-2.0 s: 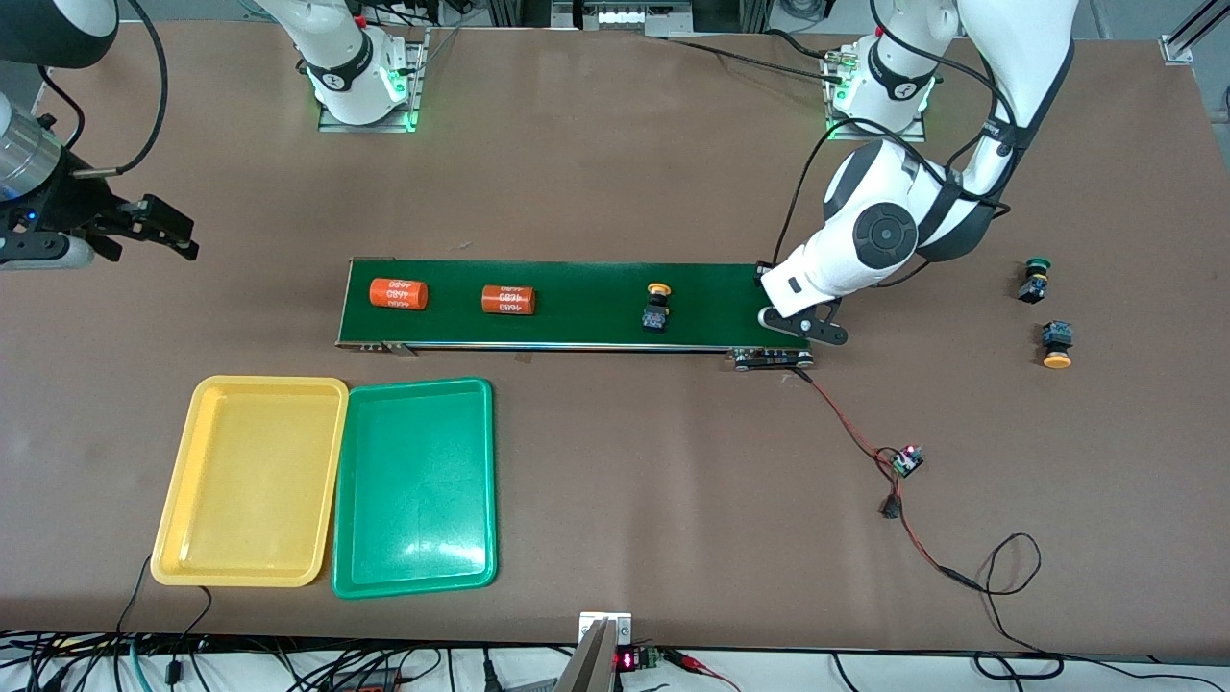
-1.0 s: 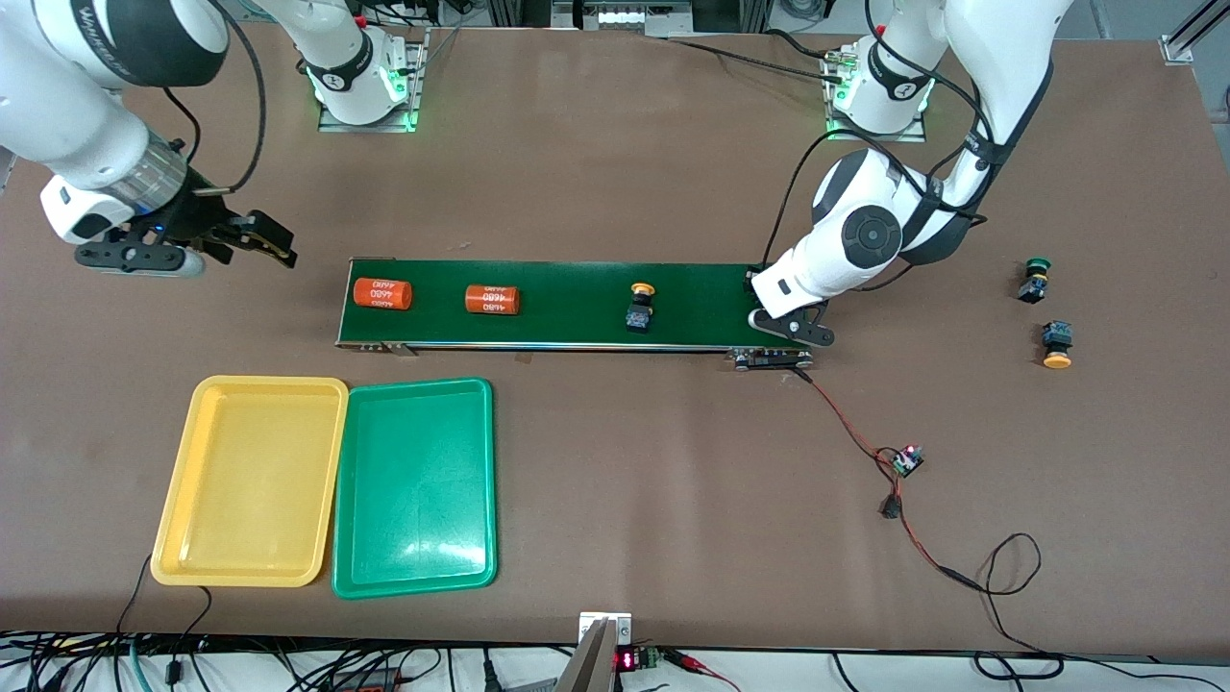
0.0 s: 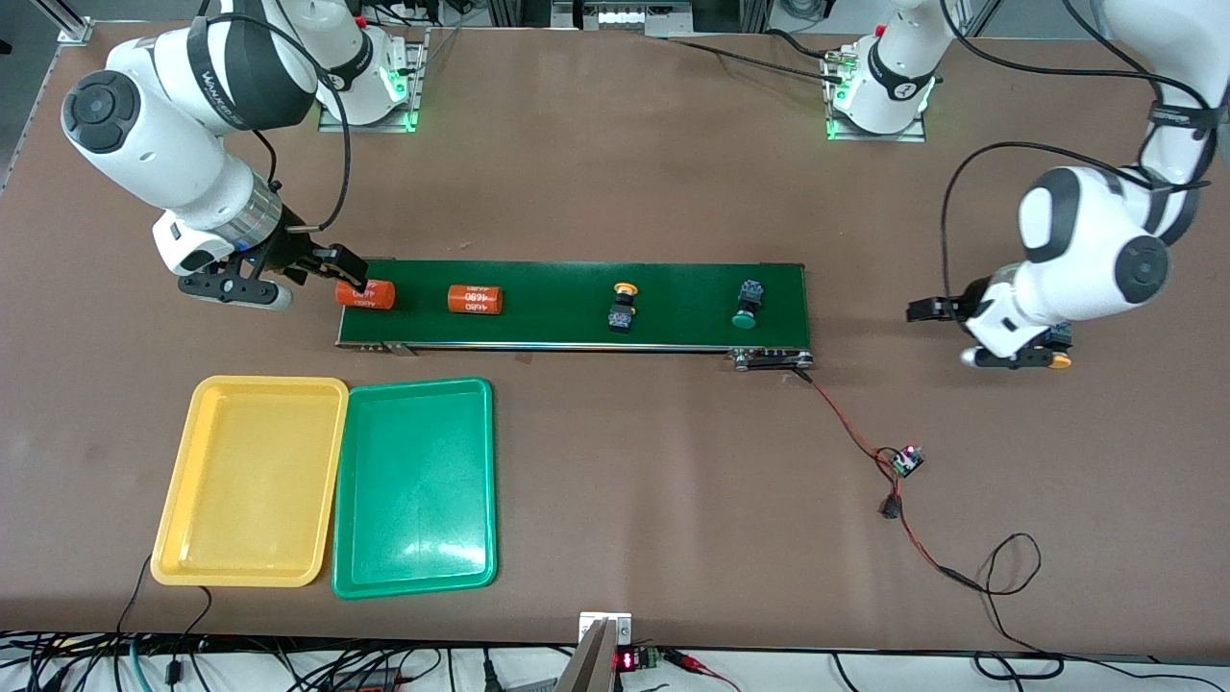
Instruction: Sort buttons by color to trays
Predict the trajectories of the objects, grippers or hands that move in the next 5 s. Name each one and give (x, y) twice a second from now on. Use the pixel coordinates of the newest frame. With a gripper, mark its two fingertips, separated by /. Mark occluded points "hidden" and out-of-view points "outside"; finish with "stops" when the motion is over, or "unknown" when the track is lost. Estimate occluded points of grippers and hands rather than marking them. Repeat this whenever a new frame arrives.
orange cylinder: (365, 294) (356, 294) (346, 294) (329, 292) (305, 288) stops
orange cylinder: (475, 300) (465, 300) (456, 300) (448, 300) (440, 300) (432, 300) (427, 300) hidden hidden (399, 298) (391, 298)
yellow-capped push button: (623, 308) (613, 308) (604, 308) (595, 308) (587, 308) (578, 308) (570, 308) (562, 308) (554, 308) (547, 308) (539, 308)
green-capped push button: (748, 304) (738, 304) (730, 304) (722, 304) (714, 304) (704, 304) (696, 304) (688, 304) (681, 304) (672, 304) (664, 304)
yellow-capped push button: (1057, 344) (1057, 344) (1057, 344) (1056, 344) (1054, 344) (1054, 344) (1055, 344) (1055, 347) (1054, 356) (1043, 369) (1003, 367)
robot's left gripper: (911, 316)/(959, 316) (989, 316)/(1036, 319) (1023, 323)/(1068, 334) (1032, 327)/(1079, 343) (1034, 330)/(1080, 349) (1035, 328)/(1079, 348) (1040, 324)/(1084, 344) (1045, 330)/(1064, 340) (1048, 342)/(1068, 352) (1038, 352)/(1060, 366) (998, 349)/(1018, 362)
robot's right gripper: (304, 280)/(359, 287) (326, 289)/(381, 295) (366, 301)/(418, 306) (395, 295)/(446, 299) (413, 289)/(464, 292) (431, 292)/(482, 294) (447, 293)/(497, 293) (457, 297)/(507, 293) (447, 295)/(499, 286) (442, 294)/(494, 285) (455, 301)/(508, 293)

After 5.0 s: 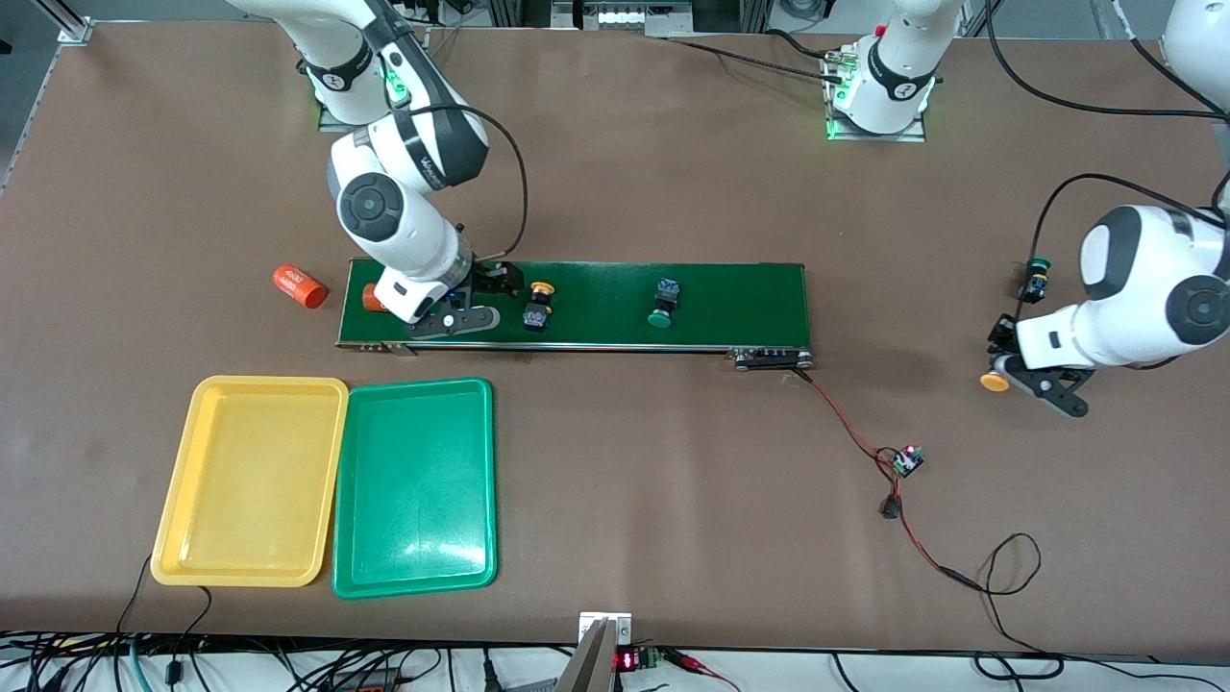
orange cylinder: (390, 298) (382, 298) (374, 298) (366, 298) (358, 298) (350, 300) (340, 307) (309, 323) (292, 315) stops
yellow-capped push button: (538, 308) (530, 308) (522, 308) (514, 307) (506, 306) (500, 306) (491, 306) (484, 306) (477, 308) hidden hidden
green-capped push button: (663, 304) (655, 304) (649, 304) (641, 304) (633, 304) (625, 304) (616, 304) (609, 304) (600, 304) (592, 304) (584, 304)
yellow-capped push button: (999, 367) (954, 363) (944, 360) (918, 340) (898, 329) hidden hidden hidden hidden hidden (780, 306)
robot's left gripper: (992, 349)/(1013, 362) (950, 345)/(970, 357) (935, 341)/(955, 353) (917, 322)/(937, 333) (887, 310)/(907, 320) (842, 299)/(863, 307) (797, 282)/(818, 287) (765, 280)/(786, 284) (771, 283)/(792, 286) stops
robot's right gripper: (458, 302)/(510, 293) (474, 307)/(525, 299) (467, 308)/(519, 306) (460, 300)/(512, 307) (461, 301)/(512, 309) (461, 303)/(512, 312) (461, 308)/(508, 317) (456, 314)/(498, 321) (460, 320)/(482, 324) (429, 333)/(452, 335) (301, 361)/(327, 359)

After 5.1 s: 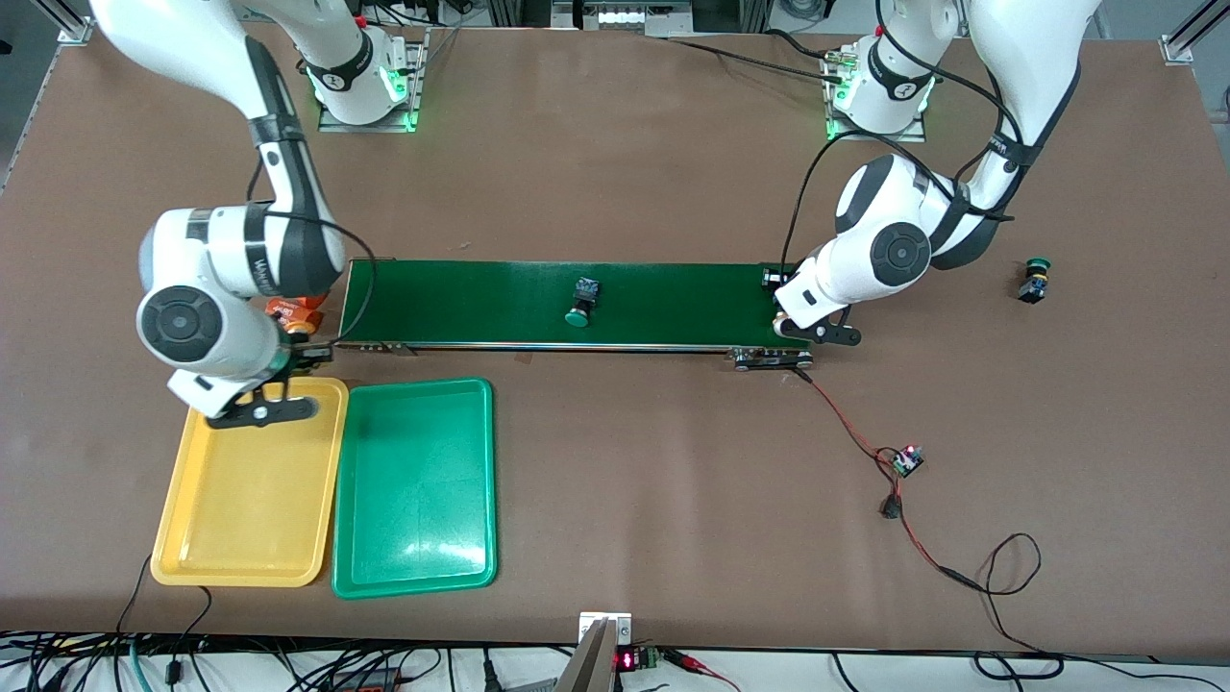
green-capped push button: (582, 304) (572, 302) (563, 302) (554, 302) (546, 302) (538, 302) (531, 302) (522, 302) (513, 302) (504, 302) (496, 302)
yellow-capped push button: (780, 306) (776, 306) (768, 306) (760, 306) (752, 306) (745, 306) (736, 306) (728, 306) (719, 306) (710, 306) (702, 306)
robot's left gripper: (771, 289)/(792, 292) (765, 289)/(804, 295) (821, 307)/(872, 307) (893, 324)/(939, 317) (965, 321)/(1011, 317) (1003, 309)/(1051, 321) (1025, 293)/(1070, 315) (1005, 282)/(1047, 304) (1011, 279)/(1051, 304) (1019, 275)/(1056, 300) (1023, 283)/(1038, 292)
robot's right gripper: (276, 369)/(303, 367) (234, 408)/(261, 406) (243, 443)/(269, 440) (233, 445)/(287, 439) (243, 424)/(301, 419) (284, 377)/(342, 378) (318, 346)/(372, 355) (352, 322)/(406, 331) (309, 296)/(364, 299) (317, 275)/(368, 279) (346, 271)/(392, 277)

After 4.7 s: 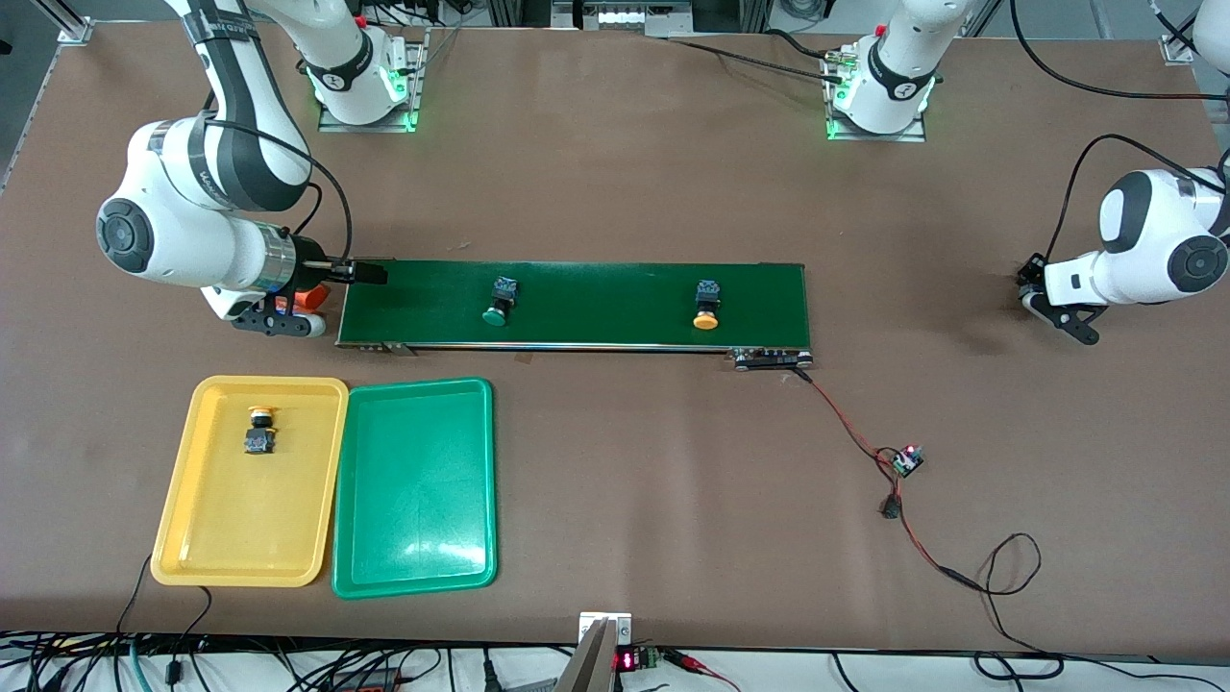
green-capped push button: (500, 302) (492, 302) (484, 302) (475, 302) (466, 302) (458, 302) (450, 302) (442, 302) (434, 300) (403, 293) (399, 292)
yellow-capped push button: (705, 306) (698, 306) (689, 306) (680, 306) (671, 305) (663, 305) (654, 304) (646, 304) (638, 304) (631, 304) (622, 304)
green-capped push button: (1034, 281) (1034, 282) (1037, 303) (998, 315) (971, 317) (970, 315) (968, 314) (967, 313) (967, 313) (956, 311) (950, 306)
robot's left gripper: (1021, 279)/(1044, 295) (1024, 285)/(1039, 295) (1040, 317)/(1056, 328) (981, 329)/(997, 339) (968, 331)/(986, 342) (964, 328)/(981, 339) (957, 324)/(973, 334) (951, 320)/(967, 330) (951, 320)/(967, 330) (940, 317)/(956, 327) (932, 312)/(948, 322)
robot's right gripper: (334, 272)/(381, 277) (362, 272)/(407, 279) (390, 278)/(436, 286) (399, 292)/(444, 302) (418, 298)/(463, 310) (419, 298)/(463, 311) (419, 298)/(463, 311) (419, 298)/(464, 311) (419, 298)/(464, 311) (331, 322)/(381, 327) (311, 313)/(364, 318)

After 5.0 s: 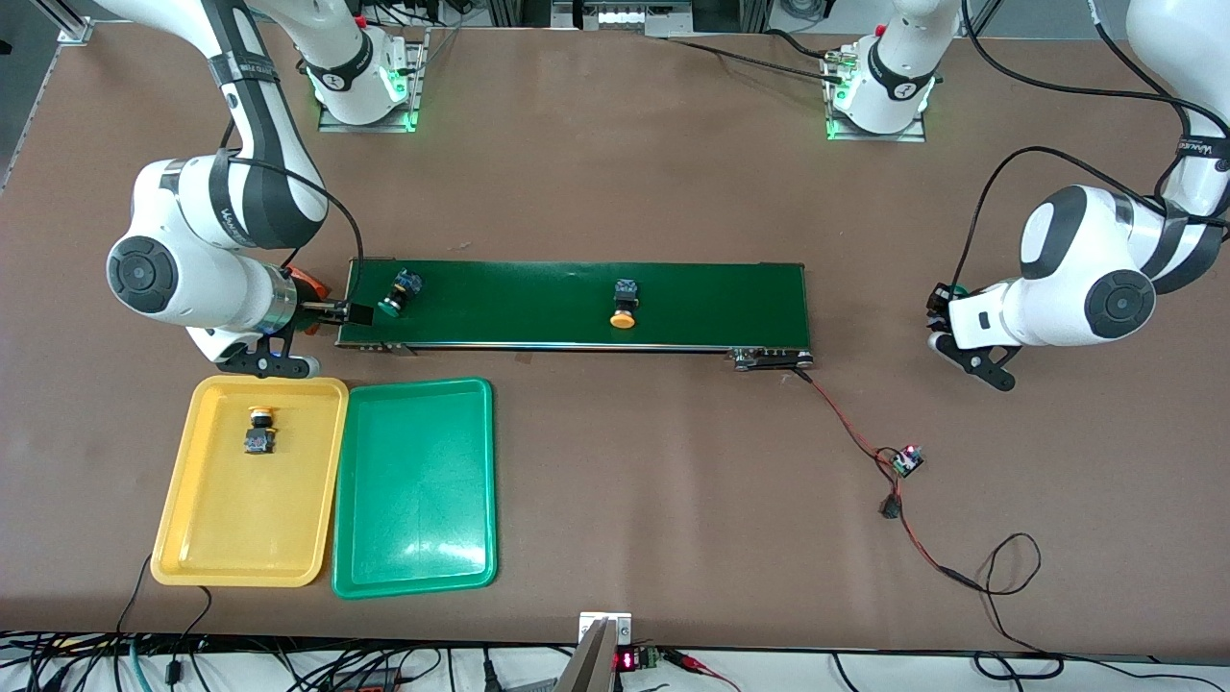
green-capped push button: (400, 292) (392, 292) (384, 292) (377, 292) (369, 292) (362, 292) (356, 292) (348, 292) (342, 294) (335, 297) (323, 319)
yellow-capped push button: (623, 304) (615, 304) (609, 304) (601, 304) (592, 304) (585, 304) (577, 304) (570, 304) (562, 304) (555, 304) (548, 304)
green-capped push button: (949, 306) (955, 306) (955, 302) (957, 300) (932, 292) (917, 289) stops
robot's left gripper: (932, 312)/(948, 322) (937, 312)/(953, 322) (938, 306)/(954, 316) (940, 305)/(956, 314) (916, 295)/(932, 303) (901, 293)/(917, 301) stops
robot's right gripper: (311, 313)/(365, 319) (284, 303)/(341, 309) (224, 298)/(285, 307) (216, 288)/(274, 300) (268, 286)/(318, 298) (311, 296)/(357, 309) (322, 302)/(367, 314) (310, 305)/(351, 315) (323, 308)/(342, 312) (320, 310)/(339, 314) (285, 340)/(308, 342)

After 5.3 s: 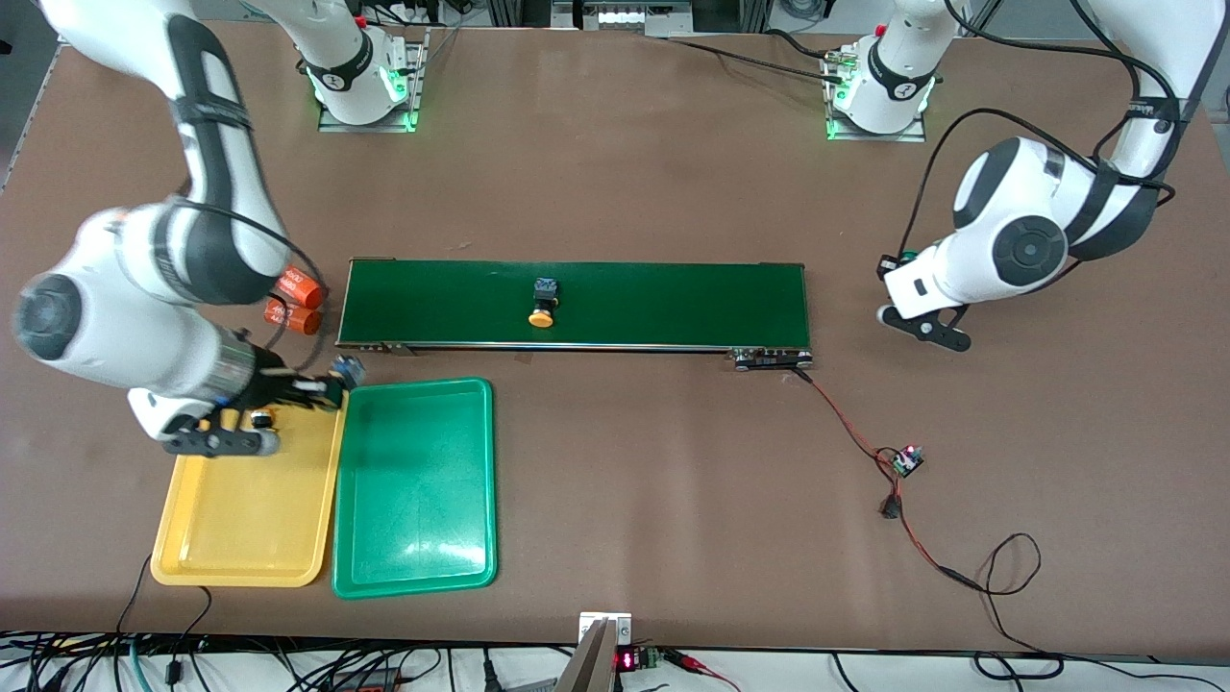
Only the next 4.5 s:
green-capped push button: (340, 379) (392, 455) (407, 471) (421, 492) stops
yellow-capped push button: (542, 304) (535, 304) (528, 304) (521, 304) (513, 303) (505, 302) (498, 302) (491, 302) (484, 302) (476, 302)
green-capped push button: (899, 273) hidden hidden hidden hidden hidden hidden hidden (780, 313) (775, 313)
robot's left gripper: (892, 282)/(910, 289) (863, 281)/(882, 286) (825, 276)/(844, 281) (796, 285)/(815, 288) (774, 310)/(793, 313) (768, 314)/(786, 317) (783, 322)/(801, 324) (777, 320)/(800, 323) (768, 311)/(820, 319) (797, 298)/(855, 305)
robot's right gripper: (313, 403)/(337, 403) (374, 475)/(398, 474) (366, 483)/(403, 481) (359, 478)/(414, 474) (344, 423)/(400, 419) (292, 370)/(352, 368) (221, 316)/(285, 319) (149, 272)/(214, 275) (160, 262)/(222, 263) (237, 292)/(291, 293)

